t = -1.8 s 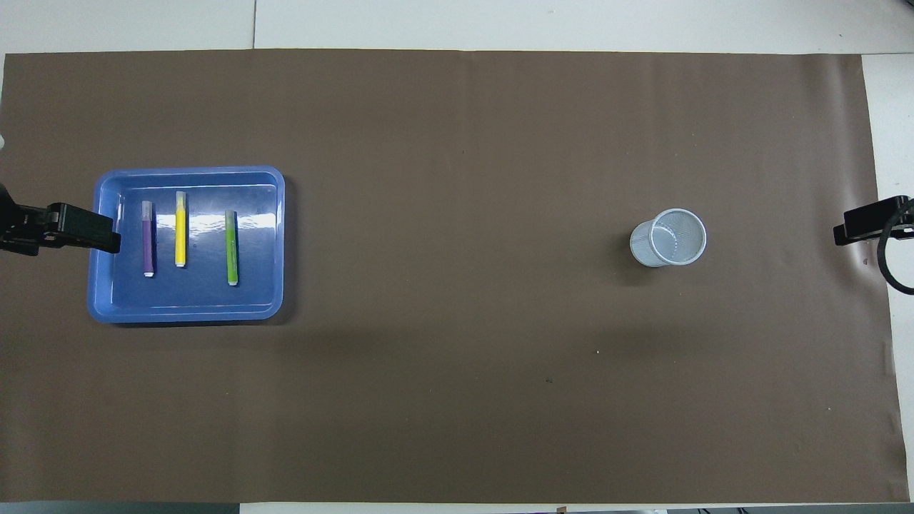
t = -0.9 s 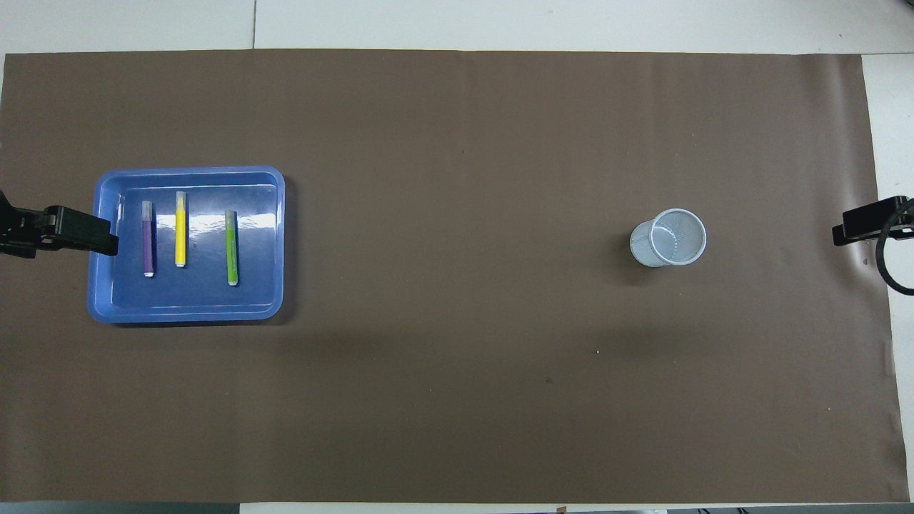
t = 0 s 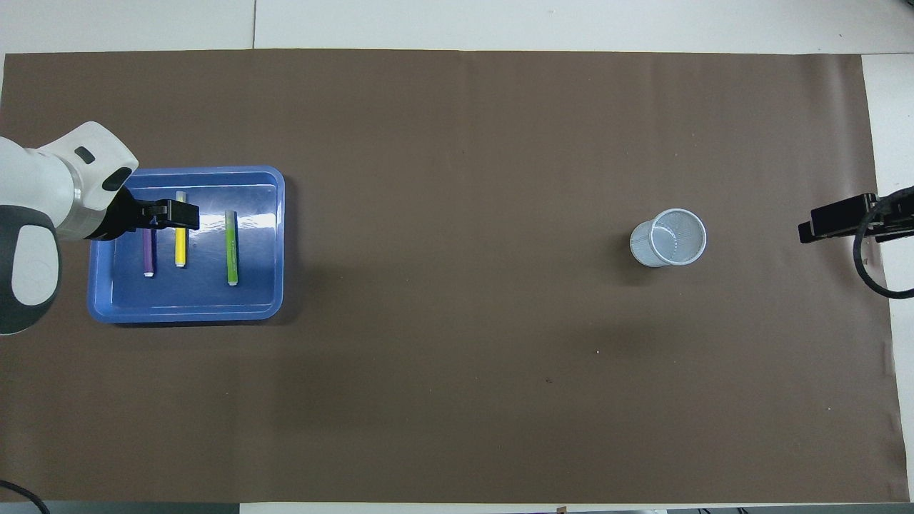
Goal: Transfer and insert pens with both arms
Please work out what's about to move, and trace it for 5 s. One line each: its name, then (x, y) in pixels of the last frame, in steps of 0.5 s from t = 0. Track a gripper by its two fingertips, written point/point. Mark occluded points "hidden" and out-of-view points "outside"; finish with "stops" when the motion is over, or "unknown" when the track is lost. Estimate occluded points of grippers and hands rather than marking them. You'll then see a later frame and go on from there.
green pen: (231, 248) (231, 248) (230, 248) (224, 246) (212, 236) (237, 227) (309, 223) (381, 201) (417, 210) (451, 220) (451, 218)
robot's left gripper: (193, 221)/(134, 223) (238, 214)/(187, 214) (247, 224)/(205, 224) (228, 228)/(220, 228) (215, 211)/(206, 212) (226, 200)/(216, 204) (301, 198)/(294, 206) (359, 185)/(355, 196) (404, 195)/(402, 207) (422, 206)/(420, 218) (424, 204)/(422, 216)
robot's right gripper: (876, 233)/(805, 234) (870, 233)/(801, 233) (861, 233)/(794, 232) (831, 231)/(772, 228) (768, 236)/(723, 227) (667, 227)/(634, 198) (590, 228)/(572, 187) (526, 248)/(501, 218) (504, 247)/(477, 217) (481, 233)/(457, 199) (471, 227)/(455, 206)

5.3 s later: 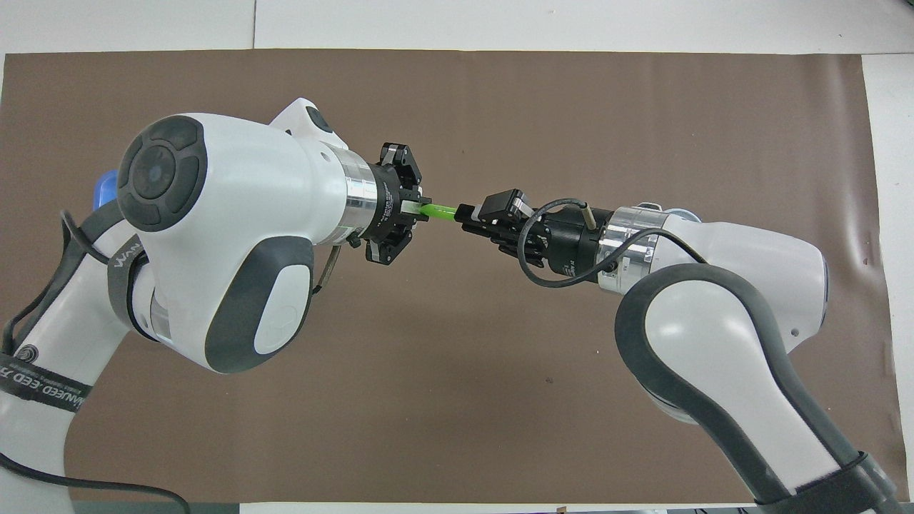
green pen: (450, 214) (450, 209) (531, 217) (661, 222) (698, 231) (680, 245) (679, 256) (681, 258) (681, 257) (681, 257) hidden
yellow pen: hidden hidden hidden (180, 230) (180, 230) (180, 230) (180, 230) (189, 227) (215, 220) (276, 204) (352, 194)
robot's left gripper: (422, 201)/(420, 213) (422, 190)/(415, 221) (383, 175)/(346, 227) (276, 189)/(225, 209) (208, 215)/(154, 212) (204, 211)/(156, 209) (201, 220)/(162, 219) (189, 219)/(181, 219) (211, 206)/(202, 209) (270, 191)/(264, 199) (343, 182)/(340, 192)
robot's right gripper: (465, 221)/(459, 214) (467, 217)/(461, 209) (527, 220)/(518, 217) (699, 216)/(687, 218) (708, 222)/(696, 225) (690, 241)/(679, 243) (695, 244)/(674, 249) (726, 218)/(678, 229) (651, 204)/(610, 204) (544, 191)/(511, 165) (518, 189)/(492, 153)

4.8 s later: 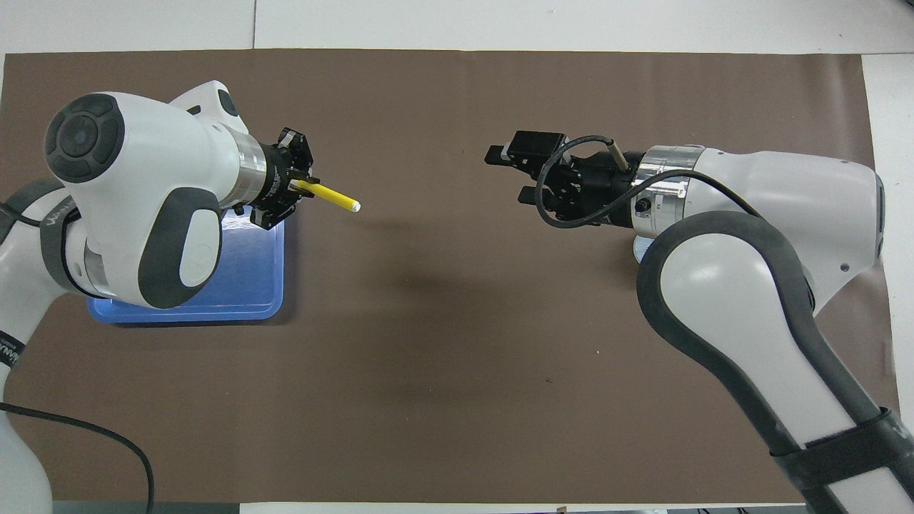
yellow pen: (320, 191) (392, 197) (443, 190) (452, 198) (456, 202) (463, 202) (517, 203) (617, 209) (690, 224) (685, 236) (685, 242)
robot's left gripper: (310, 180)/(306, 190) (379, 189)/(379, 200) (423, 184)/(424, 195) (436, 192)/(437, 203) (438, 194)/(438, 205) (435, 191)/(436, 207) (390, 163)/(381, 228) (298, 165)/(258, 205) (215, 207)/(162, 210) (164, 223)/(114, 217) (168, 230)/(129, 226)
robot's right gripper: (520, 192)/(490, 157) (498, 194)/(478, 159) (480, 214)/(457, 184) (479, 205)/(462, 184) (476, 199)/(467, 188) (473, 197)/(468, 190) (495, 195)/(488, 190) (650, 197)/(639, 198) (707, 205)/(695, 208) (691, 218)/(680, 222) (717, 211)/(671, 224)

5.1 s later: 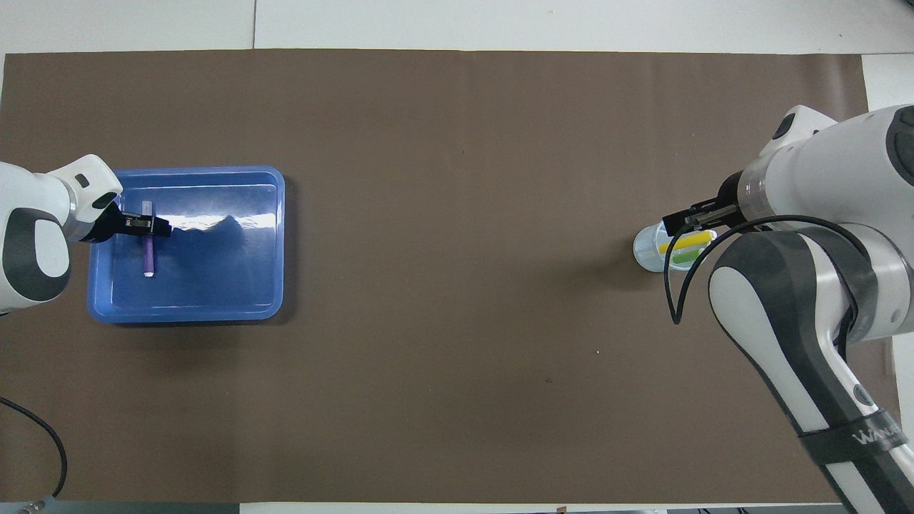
purple pen: (149, 238) (155, 238) (172, 224) (237, 213) (322, 210) (389, 202) (434, 204) (444, 207) stops
robot's left gripper: (166, 230)/(131, 227) (158, 227)/(149, 227) (171, 212)/(162, 214) (229, 198)/(221, 204) (312, 198)/(309, 208) (375, 191)/(374, 202) (419, 194)/(418, 206) (426, 199)/(426, 210) stops
robot's right gripper: (720, 209)/(671, 224) (674, 200)/(628, 206) (582, 188)/(544, 169) (547, 182)/(517, 150) (509, 195)/(485, 163) (497, 207)/(473, 180) (475, 215)/(450, 192) (479, 206)/(461, 188) (476, 204)/(465, 192) (476, 203)/(466, 193) (467, 206)/(458, 198)

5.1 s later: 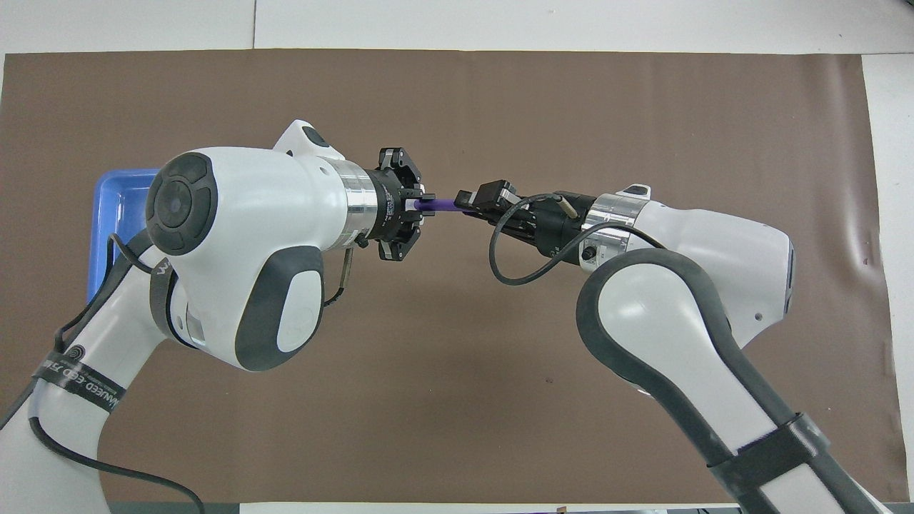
purple pen: (444, 206) (446, 206) (504, 212) (592, 217) (683, 223) (684, 238) stops
robot's left gripper: (426, 197)/(426, 209) (427, 196)/(427, 210) (409, 170)/(396, 231) (332, 166)/(295, 214) (235, 160)/(182, 185) (153, 186)/(82, 195) (106, 234)/(28, 234) (103, 245)/(25, 241) (86, 246)/(7, 242) (91, 244)/(12, 240) (93, 239)/(14, 237)
robot's right gripper: (466, 205)/(459, 199) (466, 205)/(460, 199) (518, 207)/(510, 204) (669, 202)/(658, 205) (697, 210)/(687, 214) (718, 213)/(685, 227) (842, 189)/(773, 213) outside/(850, 232) outside/(840, 229) outside/(835, 227) outside/(833, 228)

